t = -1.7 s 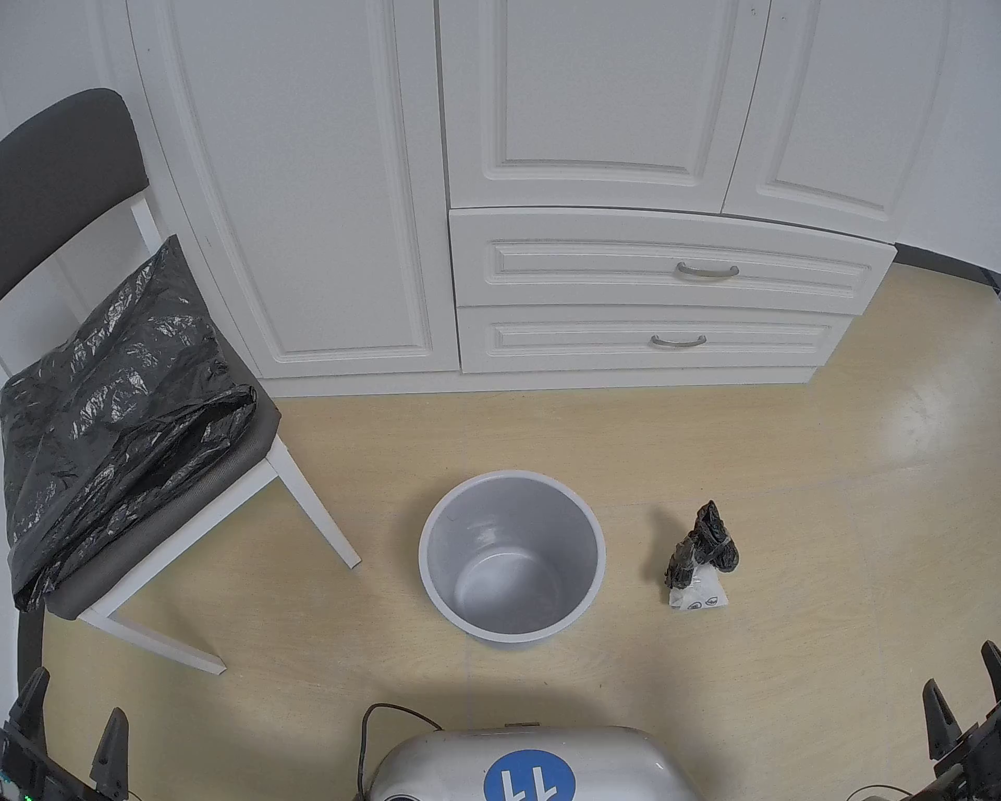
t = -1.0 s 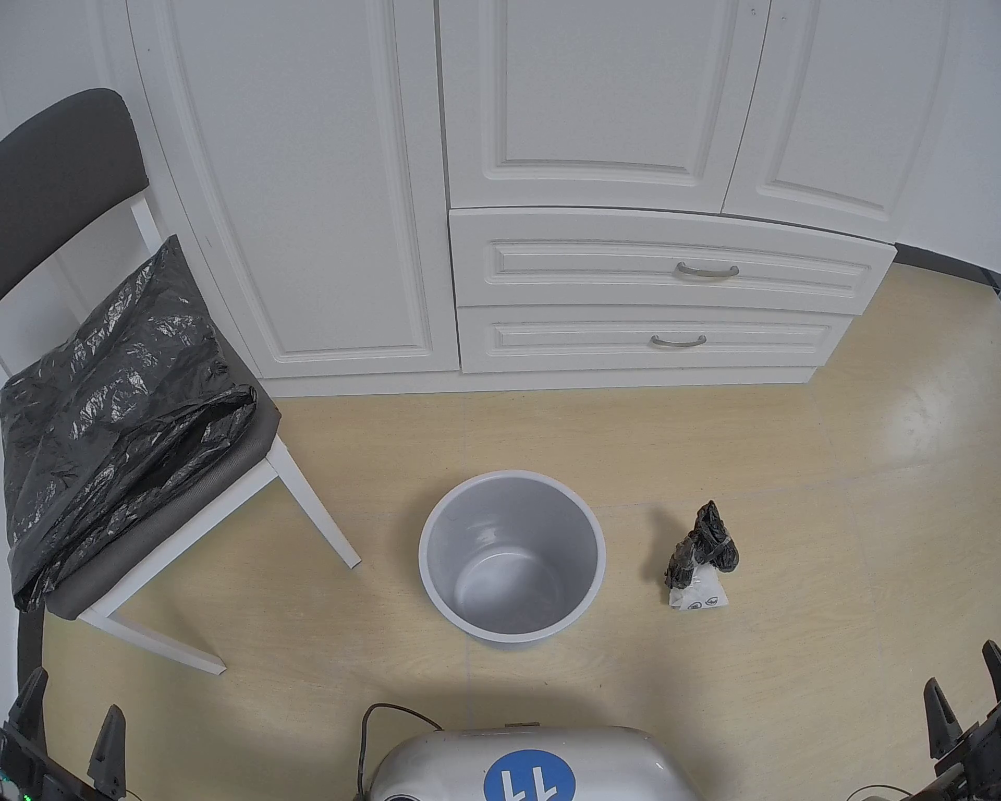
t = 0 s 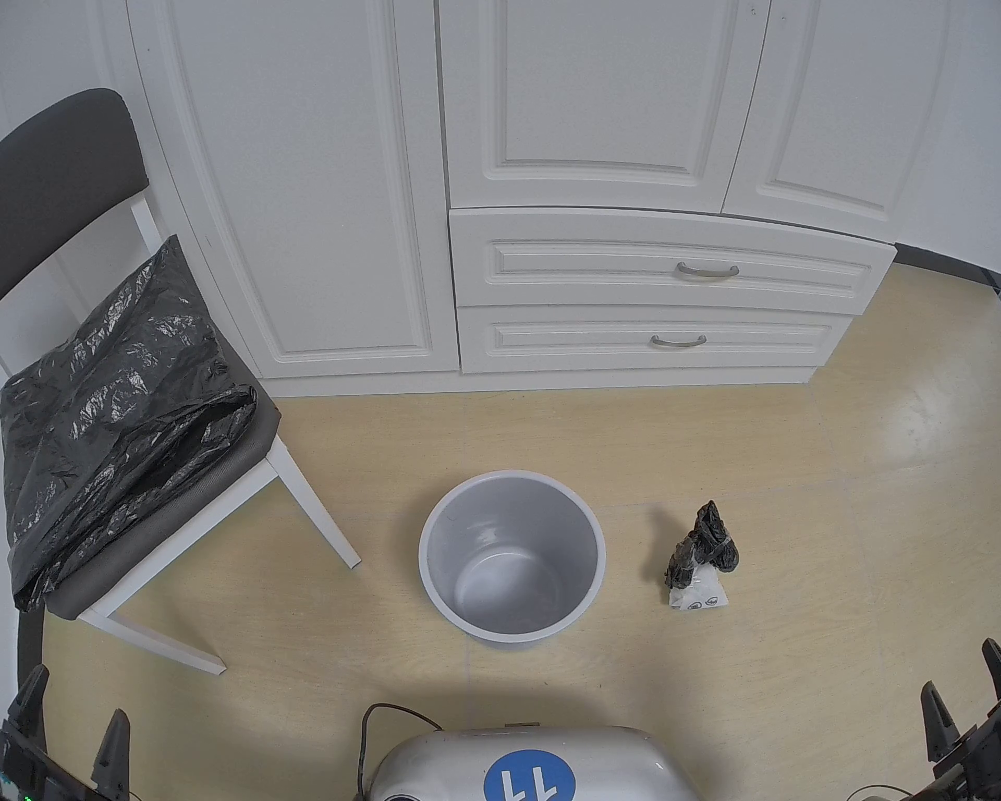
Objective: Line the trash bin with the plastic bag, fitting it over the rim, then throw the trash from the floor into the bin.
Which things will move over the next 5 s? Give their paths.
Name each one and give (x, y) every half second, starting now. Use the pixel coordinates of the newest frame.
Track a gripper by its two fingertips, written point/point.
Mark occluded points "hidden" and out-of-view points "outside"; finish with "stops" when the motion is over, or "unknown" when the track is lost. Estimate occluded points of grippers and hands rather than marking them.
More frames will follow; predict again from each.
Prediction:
robot's left gripper: (46, 669)/(120, 711) outside/(36, 643) outside/(6, 467) outside/(5, 485) outside/(33, 587) outside/(34, 592) outside/(27, 588) outside/(24, 590) outside/(7, 547) outside/(20, 553) outside/(26, 550)
robot's right gripper: (929, 685)/(985, 644) (983, 632)/outside (982, 480)/outside (934, 452)/(980, 450) (899, 475)/(949, 469) stops

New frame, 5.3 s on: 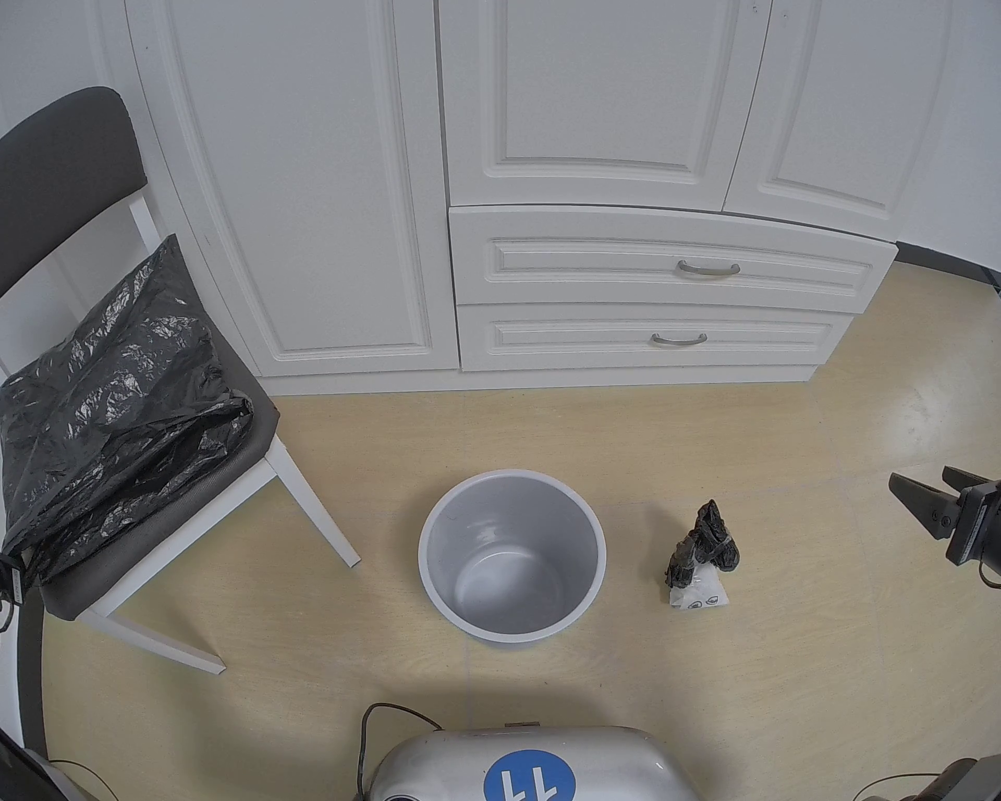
black plastic bag: (119, 416) (162, 409) (206, 402) (282, 377) (344, 344) (336, 334) (316, 336) (328, 353) stops
robot's left gripper: outside/(16, 546) (18, 521)/(21, 523) (90, 423)/(94, 424) (180, 302)/(184, 302) (195, 231)/(200, 228) (188, 220)/(192, 216) (185, 196)/(188, 192) (190, 212)/(193, 208) (193, 218)/(196, 214) (189, 210)/(192, 206) (190, 211)/(192, 207)
robot's right gripper: (895, 479)/(945, 472) (895, 481)/(945, 474) (882, 485)/(933, 471) (830, 509)/(889, 481) (692, 540)/(772, 499) (645, 464)/(730, 452) (600, 477)/(688, 466) (640, 535)/(726, 503) (649, 471)/(730, 465) (608, 478)/(691, 476) (601, 437)/(681, 450)

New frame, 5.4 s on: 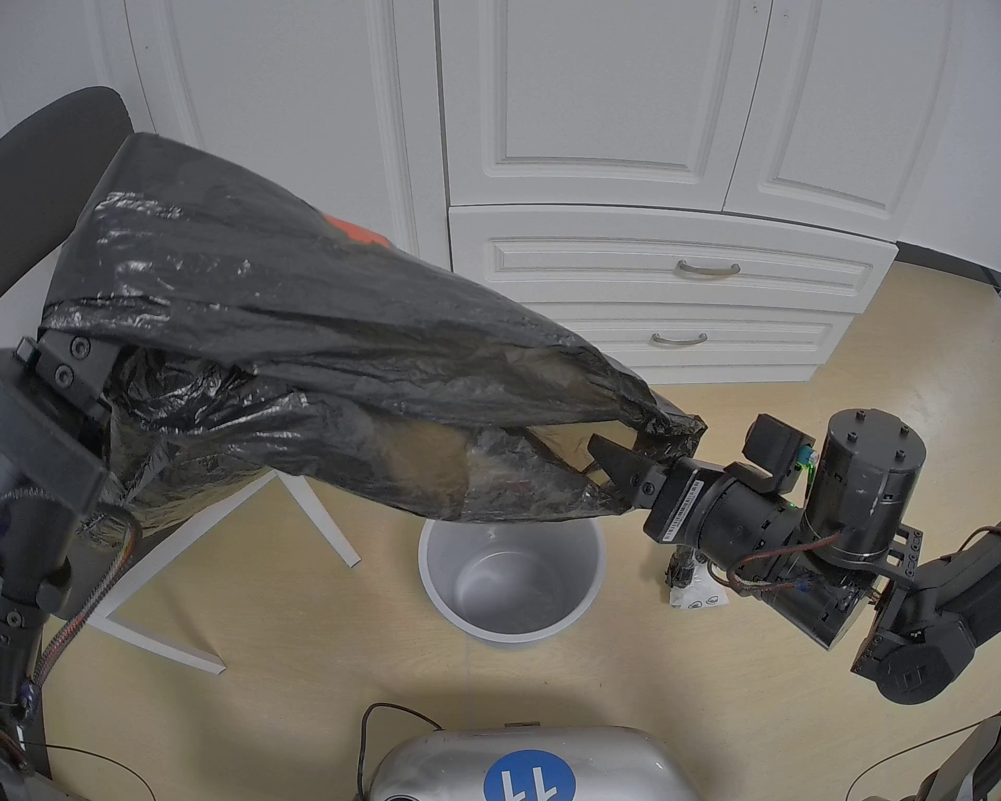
black plastic bag: (321, 357) (341, 363) (535, 463) (552, 478) (568, 492) (585, 490) (579, 472) (572, 455) (582, 466) (598, 496) (640, 476)
robot's left gripper: (184, 208)/(186, 204) (196, 228)/(199, 225) (352, 518)/(359, 521) (321, 511)/(327, 513) (323, 492)/(329, 495) (367, 456)/(374, 458) (366, 438)/(372, 440) (346, 442)/(352, 444) (349, 460)/(355, 462) (370, 469)/(375, 471) (511, 454)/(517, 459)
robot's right gripper: (597, 442)/(665, 457) (662, 416)/(666, 418) (768, 396)/(772, 397) (835, 445)/(838, 443) (831, 493)/(834, 490) (818, 469)/(822, 466) (830, 439)/(834, 437) (821, 448)/(825, 446) (874, 459)/(878, 457) (873, 465)/(877, 461) (802, 379)/(805, 375)

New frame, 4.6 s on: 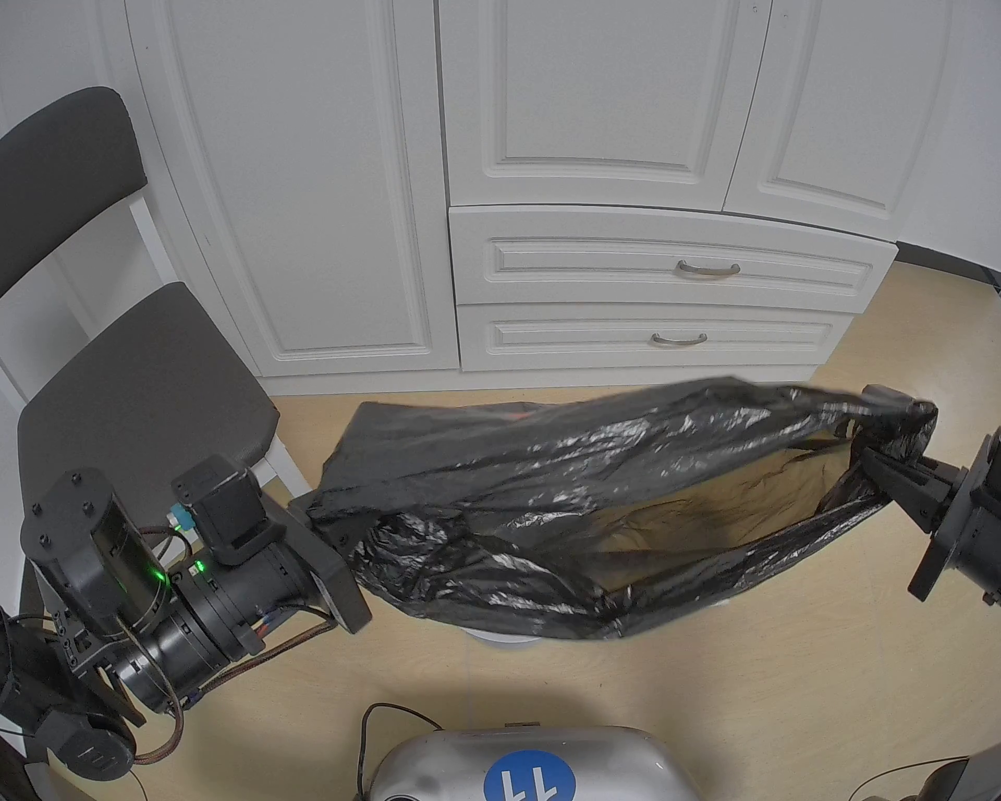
black plastic bag: (602, 504) (649, 469) (610, 444) (598, 484) (587, 524) (581, 552) (578, 555) (576, 551) (578, 546) (576, 544) (576, 536)
robot's left gripper: (395, 468)/(401, 471) (540, 474)/(545, 481) (512, 451)/(519, 455) (499, 476)/(505, 479) (494, 516)/(499, 518) (511, 591)/(517, 594) (469, 596)/(546, 651) (479, 588)/(557, 644) (472, 584)/(553, 634) (475, 587)/(555, 638) (475, 582)/(554, 629)
robot's right gripper: (868, 454)/(871, 451) (777, 381)/(781, 377) (674, 442)/(679, 437) (628, 555)/(632, 551) (575, 565)/(580, 562) (596, 569)/(600, 566) (577, 581)/(582, 578) (518, 591)/(523, 589) (509, 580)/(514, 578) (493, 564)/(498, 563) (495, 555)/(500, 553)

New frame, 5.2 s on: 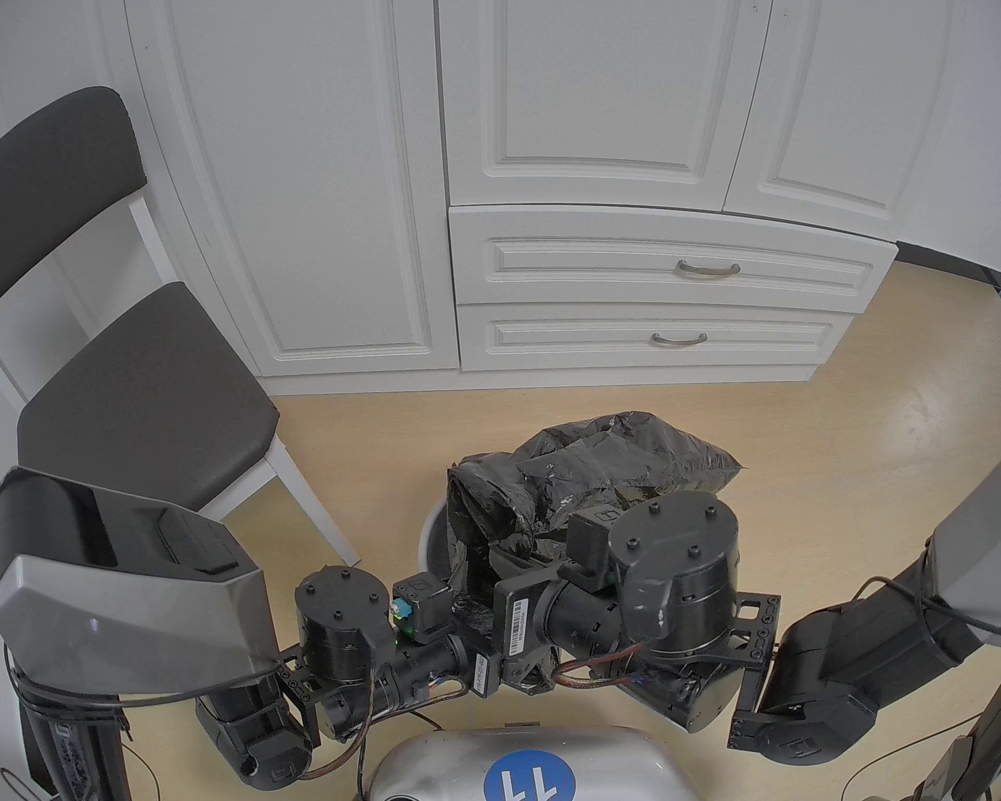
black plastic bag: (576, 532) (574, 532) (569, 525) (555, 492) (540, 458) (573, 487) (579, 491) (579, 481) (584, 462) (535, 512) (506, 523)
robot's left gripper: (476, 579)/(554, 624) (511, 597)/(515, 600) (513, 595)/(517, 597) (515, 585)/(519, 587) (542, 518)/(548, 520) (587, 544)/(593, 546) (568, 556)/(573, 557) (595, 497)/(601, 498) (565, 507)/(569, 508) (476, 589)/(480, 590) (432, 584)/(436, 586)
robot's right gripper: (495, 553)/(500, 552) (503, 554)/(508, 553) (477, 573)/(581, 532) (624, 499)/(722, 450) (736, 442)/(821, 404) (750, 423)/(831, 395) (754, 409)/(830, 391) (749, 411)/(824, 397) (750, 404)/(824, 393) (728, 416)/(799, 407) (713, 433)/(782, 432)

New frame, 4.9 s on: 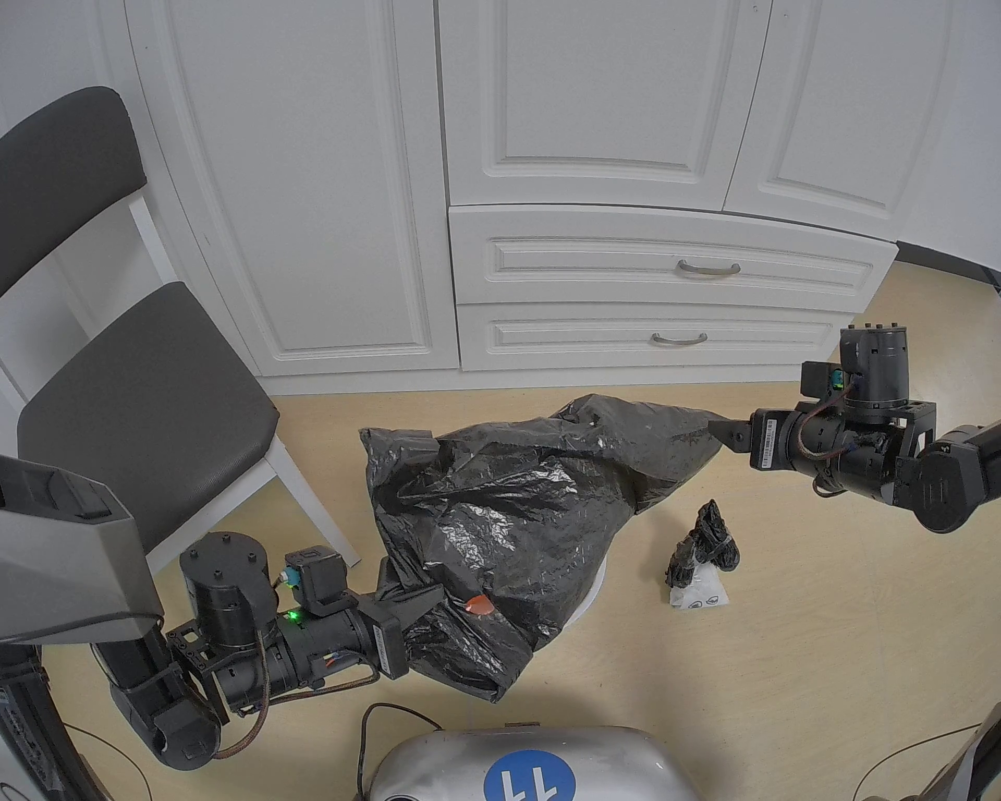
black plastic bag: (508, 524) (501, 522) (505, 530) (502, 530) (493, 535) (472, 557) (450, 555) (457, 560) (473, 552) (472, 554) (465, 562)
robot's left gripper: (435, 588)/(439, 589) (428, 588)/(432, 590) (429, 597)/(432, 599) (428, 598)/(432, 600) (427, 600)/(431, 602) (420, 590)/(424, 592) (410, 577)/(414, 579) (421, 581)/(424, 583) (448, 572)/(452, 573) (444, 578)/(448, 580) (434, 589)/(438, 591)
robot's right gripper: (713, 427)/(783, 426) (707, 419)/(776, 425) (694, 414)/(762, 424) (708, 419)/(711, 420) (647, 453)/(651, 453) (569, 512)/(573, 513) (530, 535)/(534, 536) (522, 542)/(526, 543) (563, 526)/(567, 526) (616, 481)/(619, 481) (562, 543)/(566, 543)

